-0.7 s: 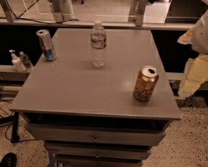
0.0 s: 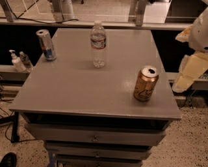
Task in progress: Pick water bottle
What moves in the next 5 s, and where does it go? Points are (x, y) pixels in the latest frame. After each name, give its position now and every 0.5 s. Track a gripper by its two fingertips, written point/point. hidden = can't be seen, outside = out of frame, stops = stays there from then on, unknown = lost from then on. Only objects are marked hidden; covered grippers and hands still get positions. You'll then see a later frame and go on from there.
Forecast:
robot gripper: (176, 89)/(177, 38) (158, 75)/(164, 32) (140, 60)/(152, 25) (124, 54)/(138, 21) (106, 57)/(124, 23) (104, 55)/(123, 22) (101, 57)/(120, 26) (97, 61)/(116, 33) (93, 62)/(110, 35) (89, 60)/(104, 36) (84, 57)/(97, 36)

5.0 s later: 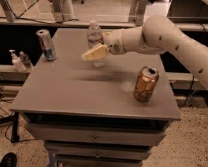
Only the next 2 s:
clear plastic water bottle: (96, 45) (93, 45) (94, 41) (97, 34) (99, 28)
robot gripper: (84, 57)/(97, 36) (86, 51)/(93, 39) (88, 45)/(94, 35) (92, 39)/(97, 28) (95, 33)/(100, 22)

